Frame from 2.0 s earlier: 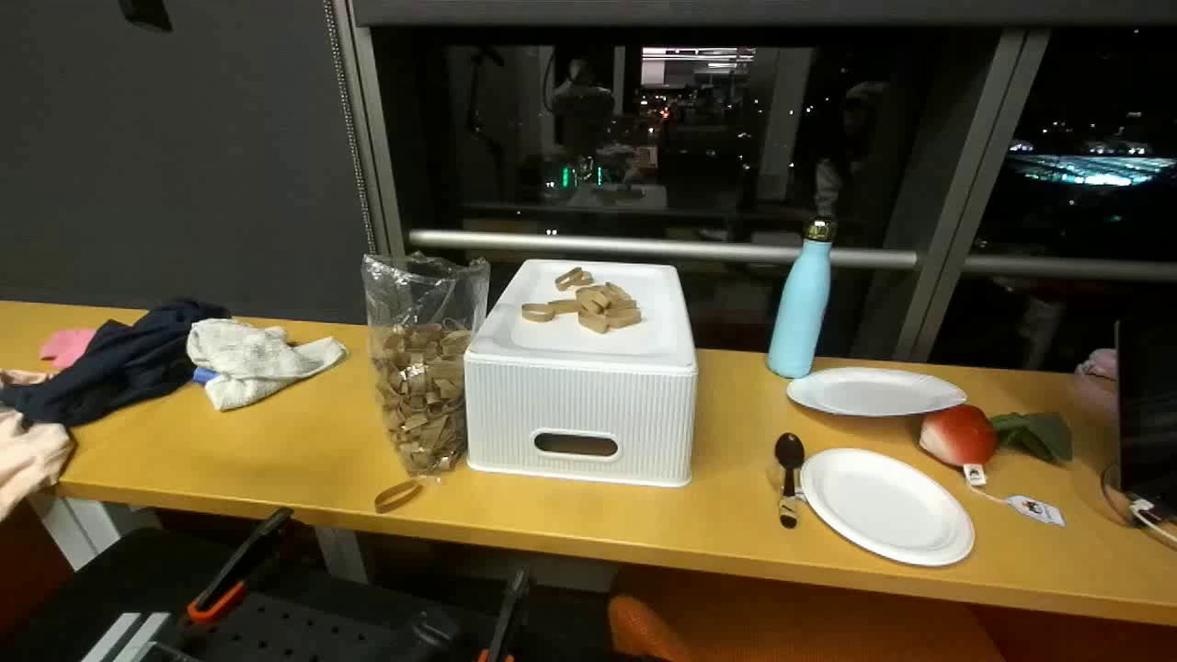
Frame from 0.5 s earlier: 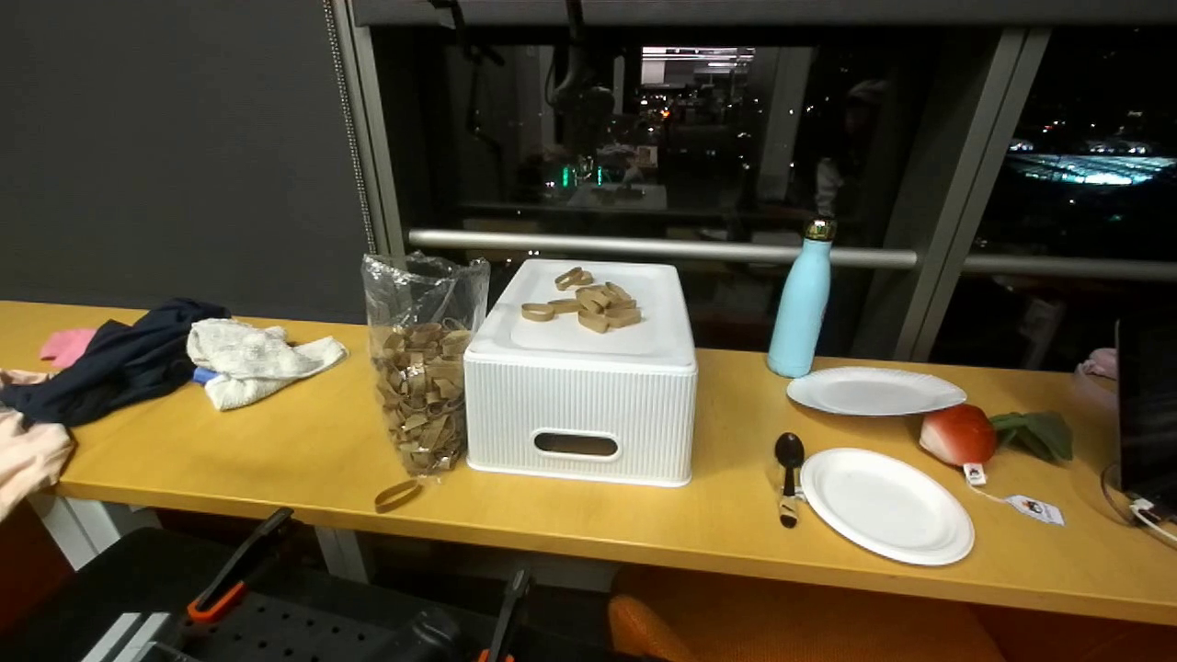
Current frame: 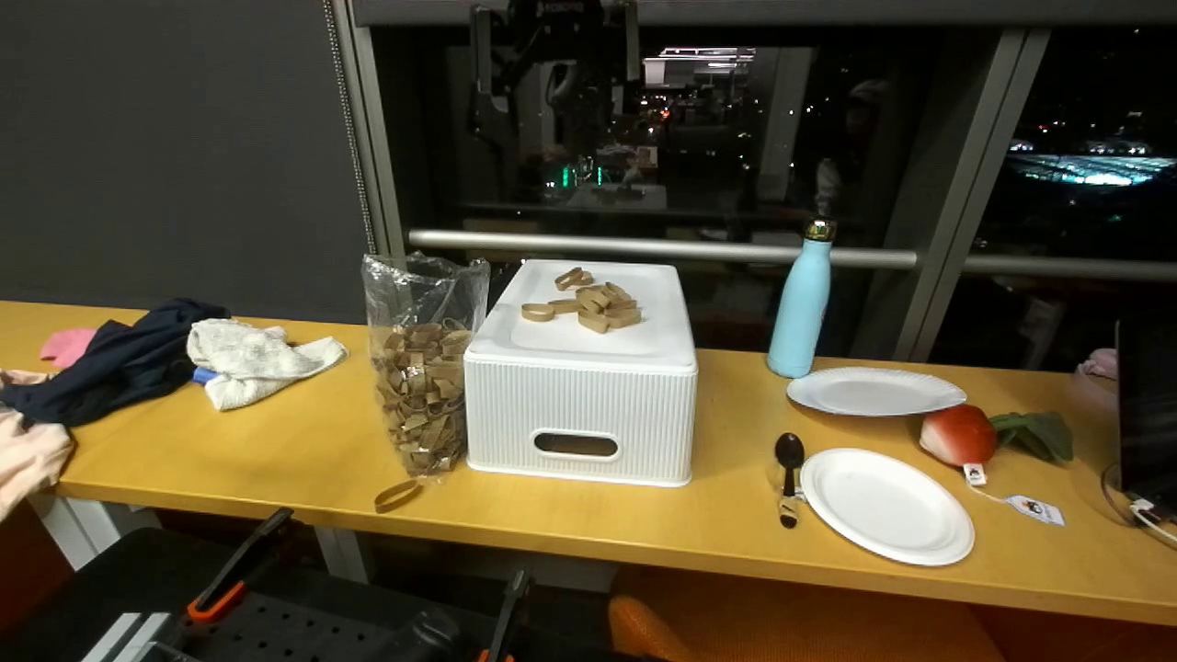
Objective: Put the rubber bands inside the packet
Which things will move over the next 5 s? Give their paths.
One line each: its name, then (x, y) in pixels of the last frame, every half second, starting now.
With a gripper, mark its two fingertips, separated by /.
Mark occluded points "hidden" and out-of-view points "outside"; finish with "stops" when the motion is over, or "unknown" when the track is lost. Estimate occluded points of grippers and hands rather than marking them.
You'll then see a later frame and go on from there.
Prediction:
clump of tan rubber bands: (607, 300) (607, 300) (607, 300) (607, 300) (607, 300) (607, 300) (609, 300) (603, 299) (577, 265) (492, 204) (432, 210)
gripper: (603, 128)/(519, 137) (641, 189)/(571, 194) (641, 253)/(578, 254) (644, 279)/(587, 282) (635, 297)/(582, 301) (634, 301)/(583, 305) (628, 307)/(592, 311) (610, 311)/(603, 312) (584, 278)/(581, 278) (489, 204)/(485, 203) (433, 217)/(429, 217)

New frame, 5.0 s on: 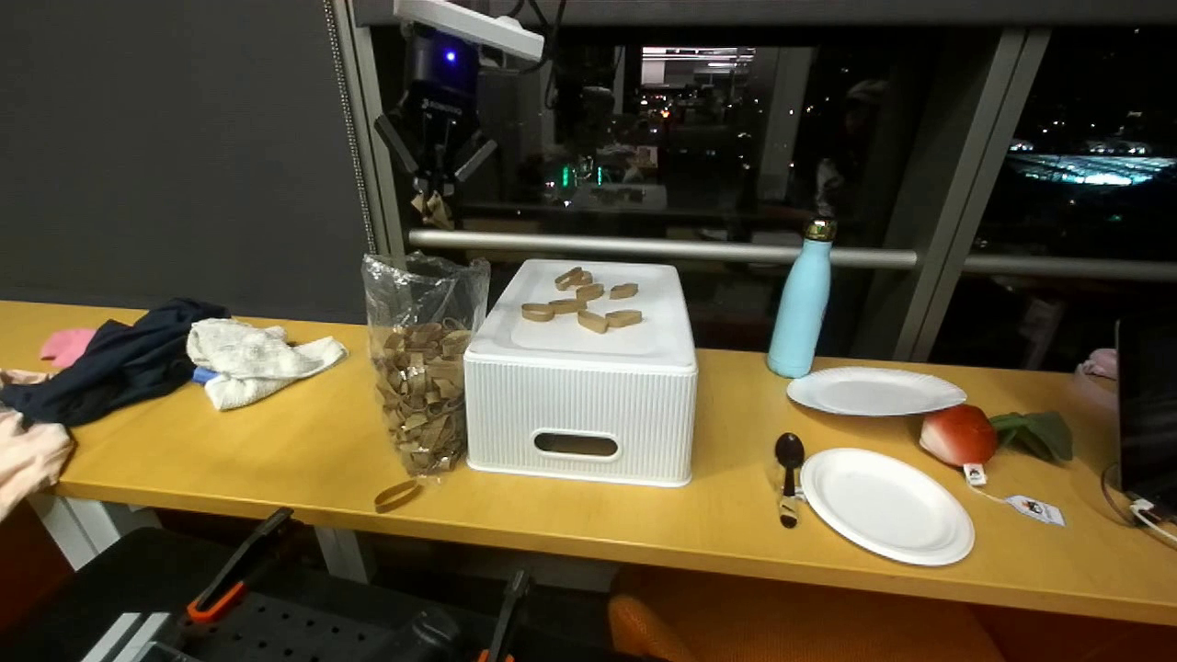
clump of tan rubber bands: (432, 210) (435, 242) (441, 265) (436, 327) stops
gripper: (433, 217)/(429, 217) (436, 253)/(432, 252) (447, 277)/(441, 277) (475, 274)/(429, 271) (529, 229)/(458, 233) (603, 240)/(537, 258) (592, 269)/(537, 288) (587, 298)/(539, 319) (590, 291)/(546, 313) stops

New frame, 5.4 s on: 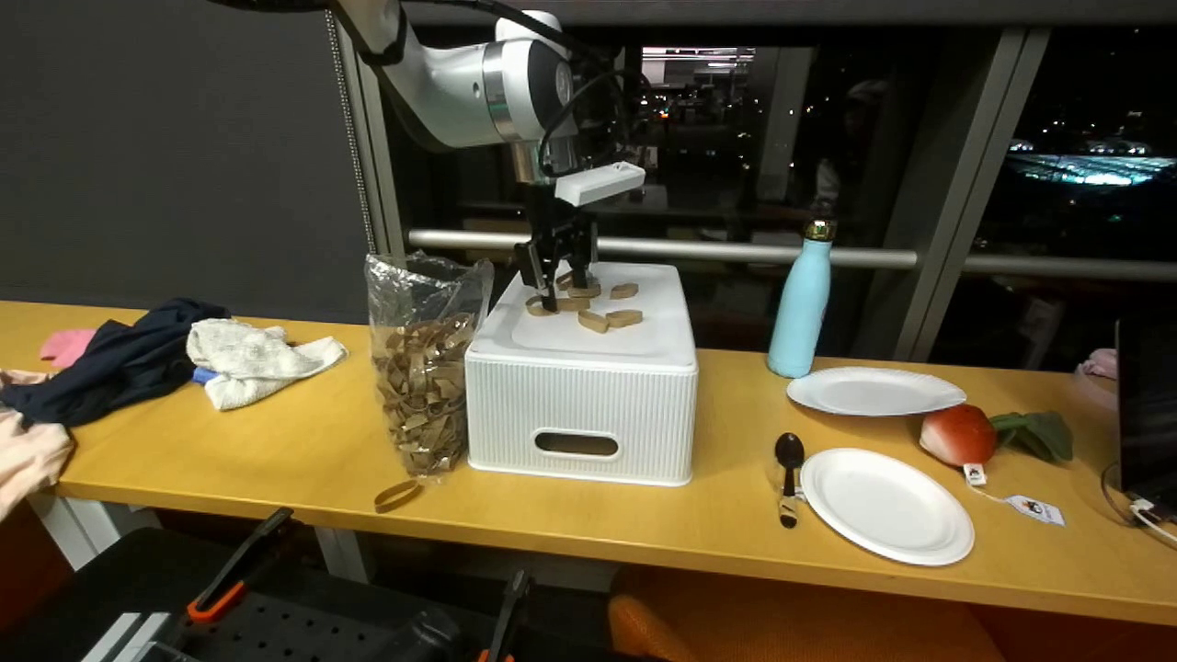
clump of tan rubber bands: (561, 303) (566, 300) (562, 298) (554, 300) (518, 261) (472, 229) (455, 233) (457, 269) (453, 309) (451, 326) (451, 326)
gripper: (580, 295)/(552, 310) (569, 302)/(562, 306) (563, 301)/(562, 302) (554, 304)/(552, 304) (522, 267)/(520, 268) (461, 211)/(458, 212) (458, 232)/(455, 233) (463, 270)/(460, 271) (471, 273)/(444, 279) (506, 224)/(447, 237) (585, 188)/(524, 206)

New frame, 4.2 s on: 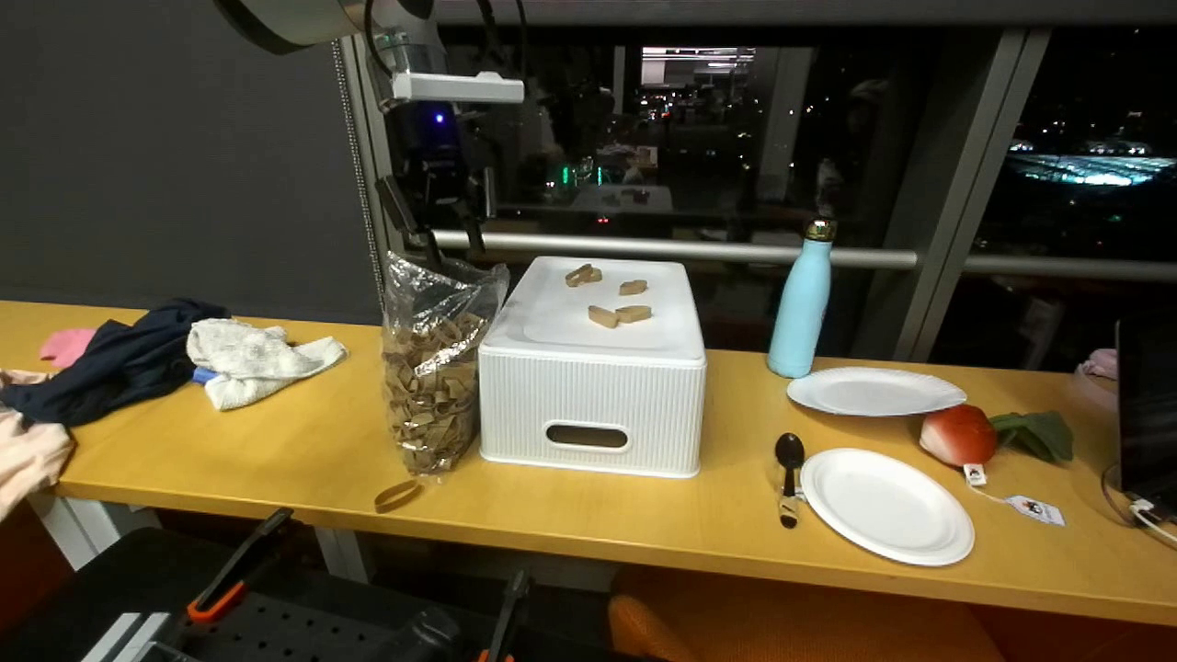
pair of tan rubber bands: (620, 314) (620, 314) (620, 314) (620, 314) (620, 314) (620, 314) (620, 314) (621, 314) (620, 313) (608, 312) (594, 311)
gripper: (477, 257)/(437, 265) (537, 204)/(475, 218) (609, 202)/(549, 222) (627, 239)/(569, 264) (632, 275)/(573, 295) (649, 295)/(589, 312) (658, 304)/(601, 319) (652, 310)/(607, 322) (629, 314)/(615, 317) (610, 315)/(608, 315) (597, 313)/(595, 314)

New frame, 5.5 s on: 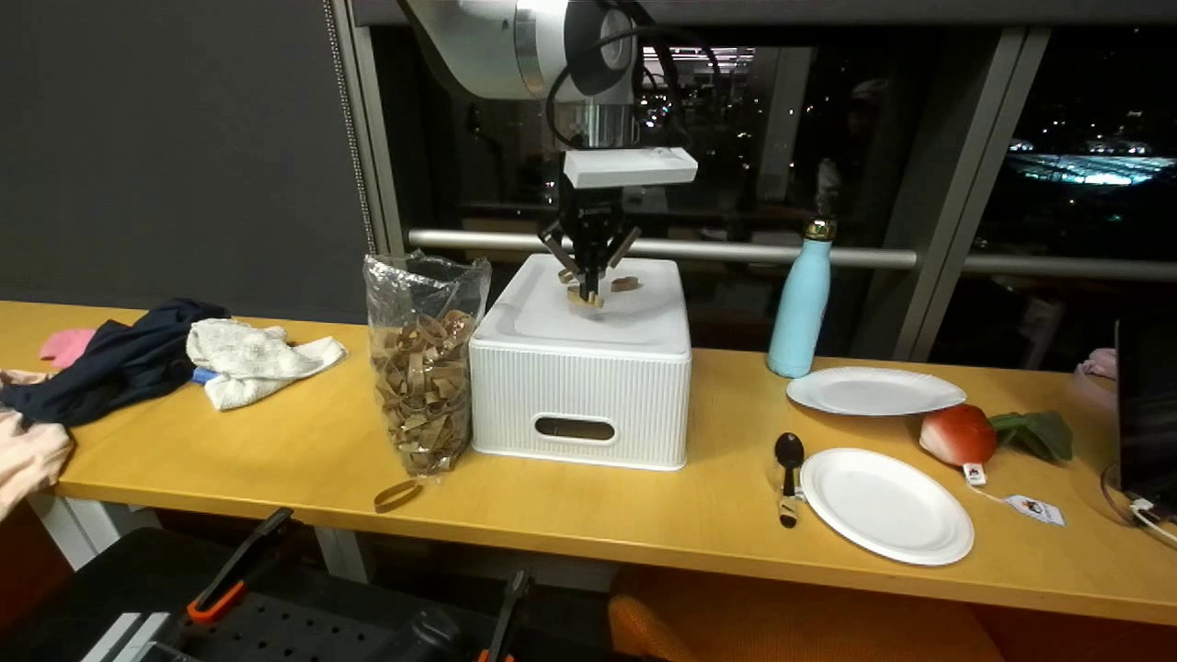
pair of tan rubber bands: (587, 300) (518, 260) (451, 252) (418, 253) (413, 265) (419, 318) stops
gripper: (590, 299)/(588, 300) (523, 259)/(521, 259) (454, 249)/(451, 250) (421, 251)/(419, 252) (419, 260)/(415, 260) (448, 256)/(405, 262) (504, 232)/(432, 245) (580, 205)/(515, 226) (654, 203)/(596, 228) (646, 222)/(591, 241) (633, 234)/(580, 245)

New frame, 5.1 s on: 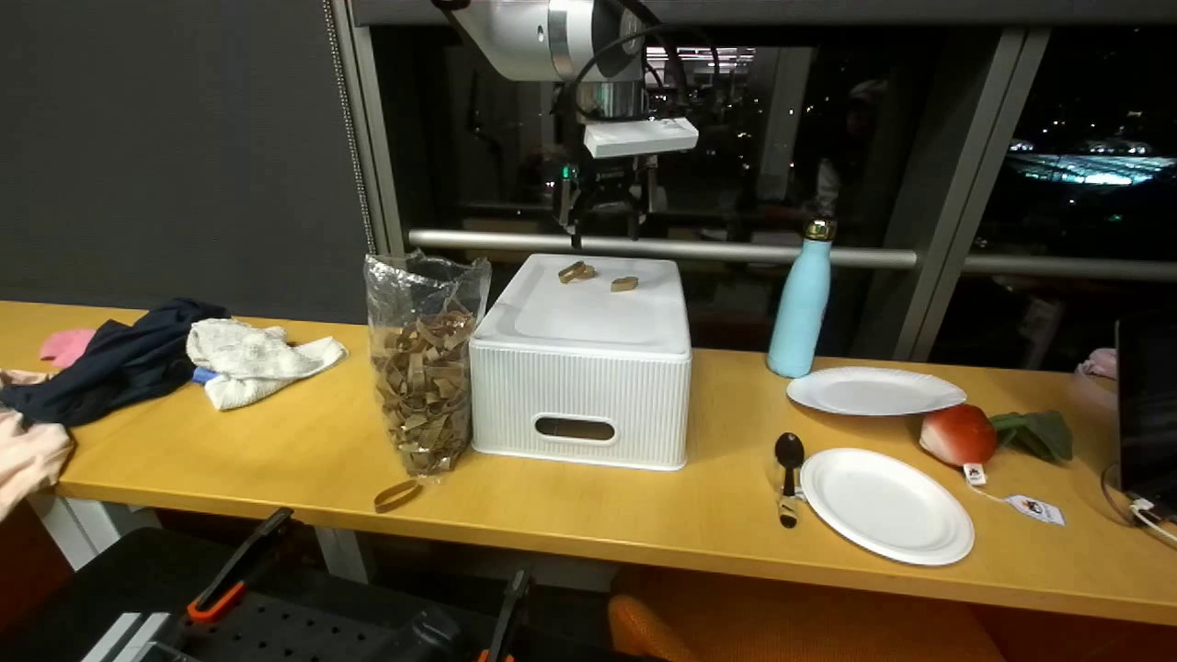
gripper: (631, 240)/(578, 248) (627, 266)/(576, 270) (625, 268)/(576, 273) (621, 274)/(572, 278) (621, 283)/(573, 289) (619, 287)/(584, 293) (594, 285)/(586, 287) (551, 251)/(551, 251) (546, 244)/(546, 244) (588, 270)/(587, 270) (593, 274)/(589, 275)

